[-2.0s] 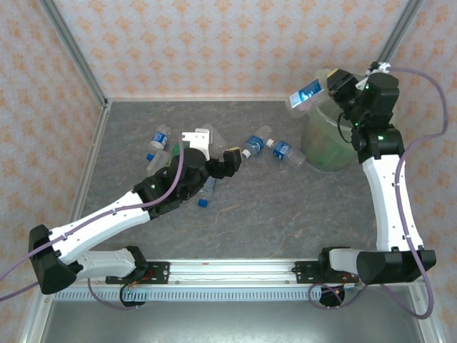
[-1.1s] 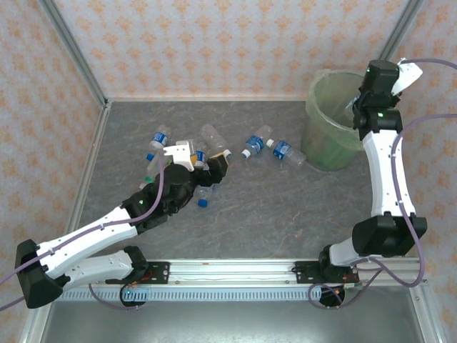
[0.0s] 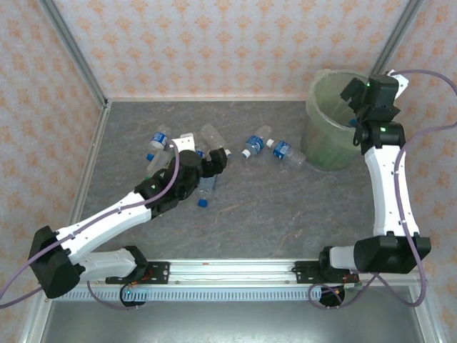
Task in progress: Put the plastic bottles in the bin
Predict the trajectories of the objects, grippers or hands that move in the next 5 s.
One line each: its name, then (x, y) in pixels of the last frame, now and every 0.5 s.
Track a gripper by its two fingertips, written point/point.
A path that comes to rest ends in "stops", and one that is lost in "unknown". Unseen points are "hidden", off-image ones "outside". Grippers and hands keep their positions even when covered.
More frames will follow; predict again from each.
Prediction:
clear bottle with light blue label: (359, 119) hidden hidden hidden hidden hidden hidden hidden (346, 130) stops
bluish square bottle with blue cap: (208, 184) (208, 184) (208, 184) (208, 182) (210, 182) (214, 172) (231, 141) (253, 128) (263, 129) stops
robot's left gripper: (195, 154)/(220, 150) (195, 175)/(216, 173) (191, 198)/(207, 197) (201, 203)/(216, 203) (206, 203)/(214, 204) (210, 196)/(216, 197) (229, 168)/(235, 169) (251, 154)/(257, 156) (258, 155)/(264, 157) stops
robot's right gripper: (357, 87)/(383, 105) (320, 85)/(345, 98) (292, 95)/(316, 105) (287, 94)/(311, 104) (287, 93)/(310, 103) (283, 97)/(306, 107) (274, 97)/(292, 104) (261, 110)/(274, 114) (257, 116)/(270, 120) (260, 112)/(275, 118) (257, 113)/(268, 119)

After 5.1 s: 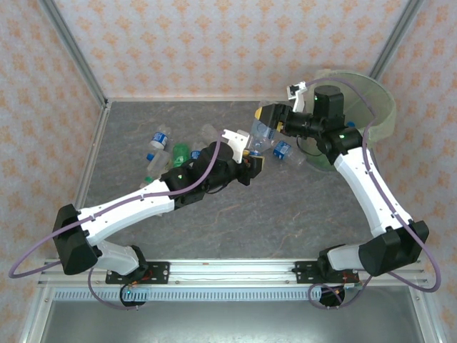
bluish square bottle with blue cap: (264, 129) (281, 117) (313, 100) (348, 92) (353, 109) (355, 119) (355, 119) hidden hidden hidden hidden
clear square bottle with white cap: (164, 190) (164, 190) (164, 190) hidden hidden hidden (164, 190) (165, 190) (167, 190) (167, 186) (167, 180)
robot's left gripper: (255, 155)/(261, 158) (248, 151)/(268, 160) (232, 142)/(259, 149) (210, 147)/(237, 149) (202, 150)/(229, 149) (197, 149)/(224, 146) (166, 158)/(188, 149) (146, 192)/(164, 179) (159, 200)/(174, 188) (168, 203)/(183, 194) (169, 208)/(182, 202)
robot's right gripper: (256, 115)/(265, 119) (263, 113)/(269, 116) (320, 76)/(328, 84) (366, 71)/(378, 80) (354, 87)/(371, 98) (345, 86)/(371, 101) (326, 78)/(351, 92) (310, 75)/(333, 87) (306, 78)/(330, 90) (305, 79)/(328, 91) (304, 81)/(327, 92)

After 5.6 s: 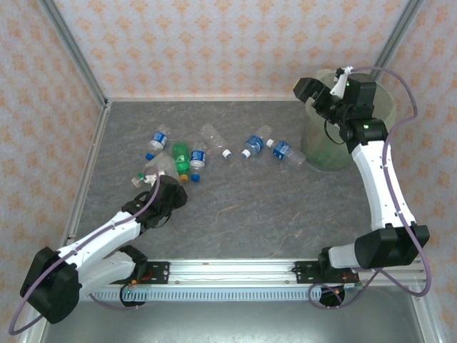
clear square bottle with white cap: (166, 174) (185, 153) (207, 133) (228, 127) (231, 127) (239, 126) (277, 111) (336, 93) (349, 94) (340, 113) (336, 125)
robot's left gripper: (173, 196)/(181, 192) (180, 172)/(188, 170) (208, 152)/(217, 153) (226, 148)/(235, 150) (229, 149)/(237, 151) (225, 147)/(243, 153) (206, 144)/(228, 150) (198, 142)/(223, 146) (193, 141)/(219, 140) (180, 137)/(207, 133) (167, 137)/(192, 129)
robot's right gripper: (297, 86)/(316, 99) (291, 81)/(305, 96) (274, 92)/(288, 103) (237, 106)/(252, 111) (223, 116)/(235, 119) (227, 115)/(238, 118) (286, 88)/(295, 98) (351, 68)/(359, 82) (371, 76)/(377, 90) (358, 69)/(368, 94) (356, 56)/(371, 80)

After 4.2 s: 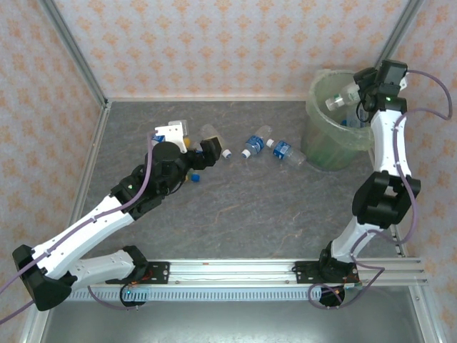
clear square bottle with white cap: (348, 95) (336, 125) (336, 125) hidden hidden hidden hidden hidden hidden hidden hidden
clear bottle with green neck band: hidden hidden (151, 169) (153, 169) (155, 170) (159, 171) (160, 173) (155, 172) (152, 171) (161, 141) (204, 132)
robot's left gripper: (189, 140)/(215, 138) (176, 135)/(203, 130) (158, 142)/(183, 133) (135, 157)/(157, 144) (137, 166)/(156, 152) (146, 174)/(163, 159) (154, 182)/(170, 171) (157, 189)/(169, 182) (161, 188)/(168, 184) (163, 164)/(171, 161) (206, 142)/(214, 142)
robot's right gripper: (362, 77)/(368, 94) (361, 64)/(372, 90) (340, 57)/(357, 80) (285, 78)/(307, 90) (275, 82)/(298, 92) (270, 86)/(292, 96) (257, 91)/(278, 100) (257, 94)/(279, 103) (257, 94)/(278, 102) (249, 98)/(272, 105) (251, 96)/(270, 103)

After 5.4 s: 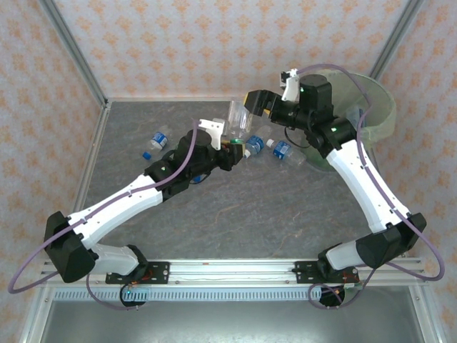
clear bottle with green neck band: (239, 124) (251, 118) (263, 112) (289, 105) (336, 95) (356, 91) (340, 105) (337, 109) stops
robot's left gripper: (233, 144)/(241, 145) (241, 143)/(249, 145) (236, 138)/(254, 143) (219, 128)/(246, 134) (212, 131)/(239, 136) (207, 132)/(234, 136) (206, 129)/(233, 132) (201, 127)/(228, 127) (185, 133)/(207, 128) (155, 139)/(177, 128) (137, 134)/(157, 121)
robot's right gripper: (245, 100)/(262, 106) (240, 107)/(252, 111) (243, 104)/(253, 107) (302, 78)/(309, 87) (369, 78)/(371, 92) (379, 79)/(379, 93) (374, 69)/(374, 96) (373, 66)/(376, 93) (366, 46)/(374, 73) (338, 49)/(354, 71) (298, 77)/(315, 92)

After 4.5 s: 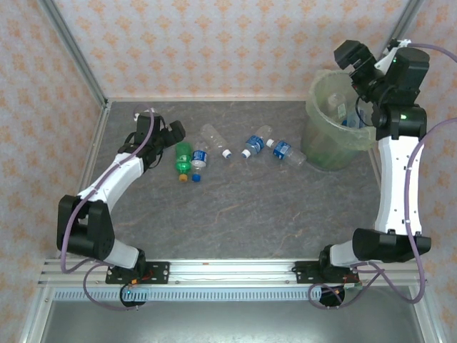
small bottle with blue label and blue cap: hidden (158, 141) (158, 142) (161, 142) (164, 142) (167, 141) (167, 141) (166, 141) (165, 141) (186, 127) (207, 112)
robot's left gripper: (155, 138)/(177, 128) (137, 134)/(157, 121) (139, 142)/(157, 128) (150, 150)/(167, 137) (158, 150)/(175, 141) (157, 156)/(172, 150) (159, 156)/(169, 152) (159, 161)/(170, 157) (159, 162)/(169, 158) (162, 155)/(166, 153) (180, 132)/(185, 132)
robot's right gripper: (339, 49)/(354, 71) (298, 77)/(315, 92) (298, 77)/(316, 91) (297, 77)/(315, 91) (294, 81)/(312, 95) (293, 83)/(311, 97) stops

